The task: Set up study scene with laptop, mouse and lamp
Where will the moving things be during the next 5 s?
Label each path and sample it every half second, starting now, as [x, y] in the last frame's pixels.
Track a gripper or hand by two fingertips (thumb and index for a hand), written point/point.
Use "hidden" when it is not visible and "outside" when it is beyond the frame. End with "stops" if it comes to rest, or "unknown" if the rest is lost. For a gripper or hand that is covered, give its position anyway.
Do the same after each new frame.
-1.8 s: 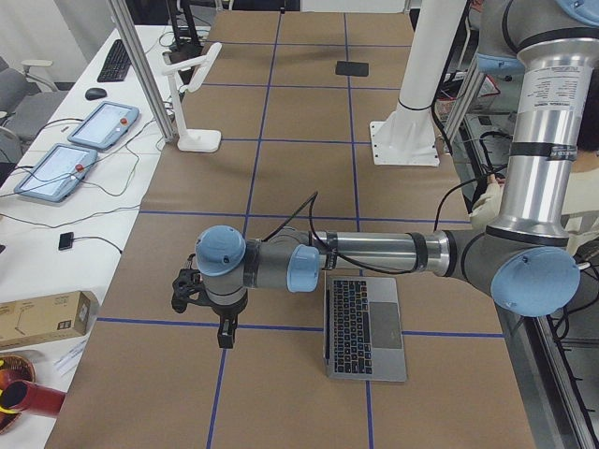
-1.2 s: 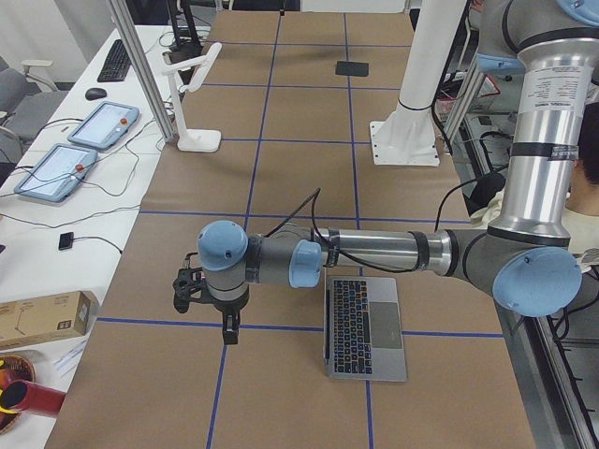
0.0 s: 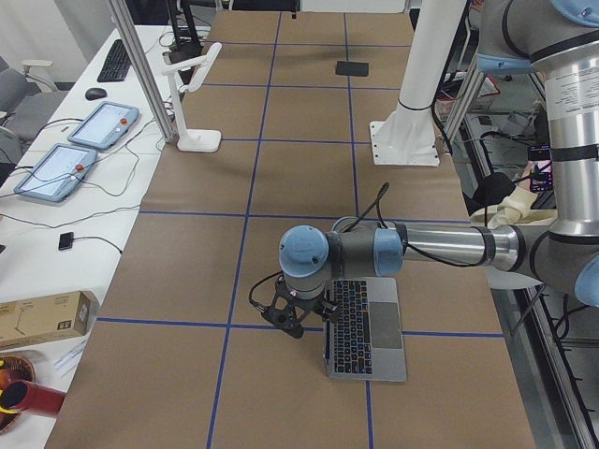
grey laptop: [360, 326] [360, 326] [360, 326] [360, 326] [360, 326] [359, 326] [358, 326] [342, 313] [313, 289] [285, 263] [275, 226]
robot's left gripper: [323, 318]/[292, 299] [324, 307]/[289, 297] [331, 310]/[296, 302] [344, 313]/[309, 306] [348, 315]/[313, 308] [346, 319]/[312, 313] [333, 314]/[314, 311] [306, 291]/[304, 291] [288, 268]/[287, 268] [259, 225]/[257, 225] [239, 172]/[237, 172]

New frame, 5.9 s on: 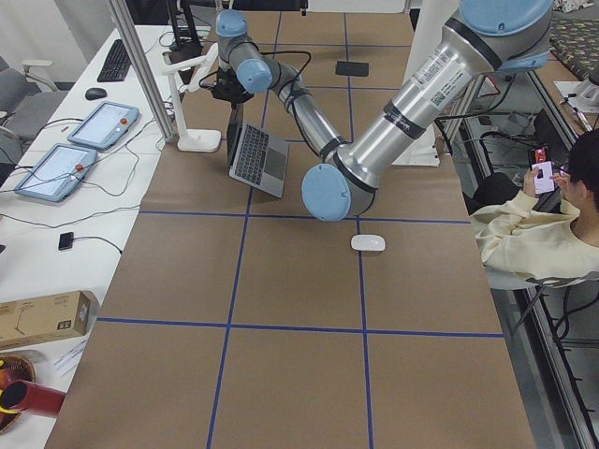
grey laptop: [256, 156] [252, 148] [247, 143] [241, 144] stops
robot's left gripper: [236, 108]/[234, 108] [234, 102]/[233, 102] [225, 107]/[224, 107] [225, 111]/[224, 111] [249, 128]/[231, 116] [275, 143]/[259, 124] [280, 171]/[271, 147] [275, 185]/[272, 159] [277, 200]/[278, 174] [277, 204]/[280, 177] [276, 208]/[279, 180]
robot's right gripper: [305, 17]/[307, 10] [311, 18]/[313, 11] [311, 18]/[314, 11] [311, 18]/[313, 11] [311, 18]/[313, 11] [310, 18]/[313, 11] [314, 21]/[318, 16] [328, 33]/[332, 29] [342, 47]/[344, 43] [350, 61]/[349, 56] [355, 68]/[353, 61]

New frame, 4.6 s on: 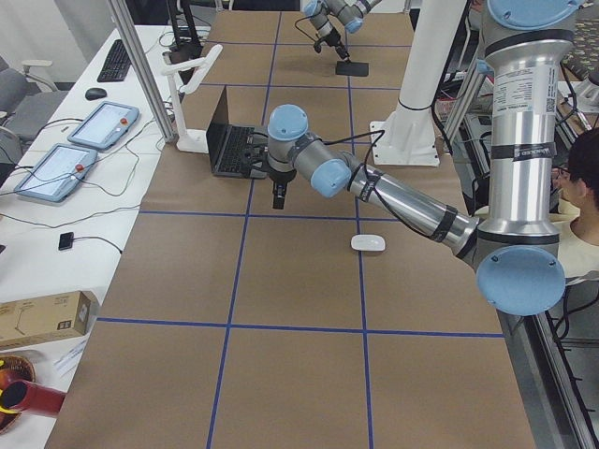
black mouse pad: [352, 68] [352, 68] [352, 68] [351, 68] [340, 64] [317, 56] [294, 49] [278, 54] [271, 72] [270, 90] [269, 108]
robot's left gripper: [277, 206]/[280, 179] [276, 208]/[279, 180] [275, 207]/[278, 180] [274, 208]/[278, 181] [273, 208]/[276, 179] [263, 228]/[268, 199] [258, 244]/[264, 214] [256, 246]/[262, 216] [256, 250]/[262, 219] stops
robot's right gripper: [351, 63]/[350, 58] [356, 69]/[353, 61] [359, 67]/[356, 60] [360, 63]/[360, 63] [353, 60]/[353, 59] [321, 49]/[321, 48] [300, 40]/[300, 40] [289, 49]/[289, 49] [283, 65]/[283, 65] [276, 69]/[276, 69] [273, 74]/[274, 69]

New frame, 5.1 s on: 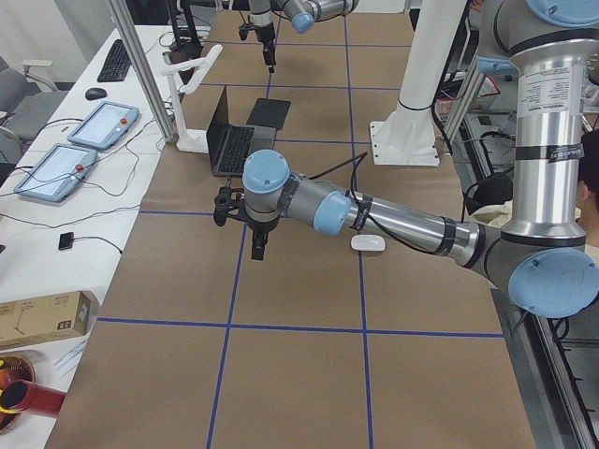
white computer mouse: [368, 243] [368, 243] [368, 243] [368, 243] [368, 243] [368, 243] [368, 244] [368, 245] [368, 246] [353, 219] [336, 189]
robot's left gripper: [258, 254]/[263, 223] [267, 252]/[266, 221] [284, 249]/[280, 221] [307, 252]/[303, 228] [332, 250]/[329, 229] [354, 245]/[352, 225] [365, 250]/[364, 230] [367, 255]/[368, 235] [367, 254]/[368, 240] [367, 249]/[368, 236] [354, 222]/[355, 208]
robot's right gripper: [273, 74]/[274, 68] [275, 72]/[277, 61] [279, 52]/[277, 41] [284, 42]/[279, 31] [288, 40]/[281, 30] [288, 39]/[282, 28] [288, 38]/[282, 27] [287, 36]/[281, 25] stops

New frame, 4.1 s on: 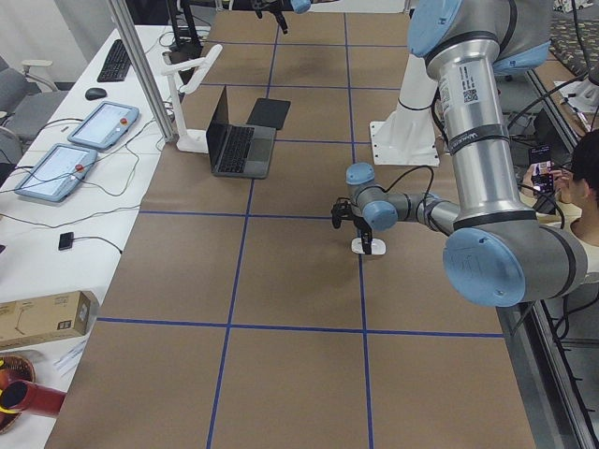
white computer mouse: [368, 246] [351, 216] [334, 186] [315, 158] [291, 135] [277, 118] [276, 112] stops
hand on the left: [555, 181]/[549, 172] [555, 181]/[550, 172] [555, 181]/[550, 171] [555, 181]/[549, 172] [554, 182]/[545, 173] [554, 184]/[544, 176] [555, 189]/[546, 182] [557, 192]/[549, 185] [558, 193]/[554, 186] [559, 194]/[559, 186] outside
hand on the right: [534, 166]/[529, 171] [534, 166]/[529, 171] [534, 166]/[530, 171] [534, 166]/[530, 171] [534, 166]/[530, 171] [534, 166]/[529, 171] [532, 166]/[528, 171] [533, 168]/[527, 172] [537, 171]/[526, 172] [541, 175]/[525, 173] [544, 176]/[527, 172]
robot's left gripper: [367, 254]/[368, 241] [367, 248]/[368, 235] [351, 217]/[352, 203] [312, 162]/[314, 149] [288, 137]/[290, 125] [273, 125]/[275, 114] [276, 116]/[278, 106] [279, 115]/[281, 105] [281, 111]/[283, 97] [269, 120]/[271, 103] [252, 146]/[255, 127]
robot's right gripper: [287, 34]/[281, 23] [287, 33]/[281, 22] [286, 32]/[280, 21] [286, 32]/[281, 23] [285, 31]/[281, 22] [285, 30]/[281, 22] [287, 29]/[283, 21] [291, 27]/[288, 20] [291, 27]/[287, 20] [290, 26]/[286, 18] [284, 21]/[282, 12]

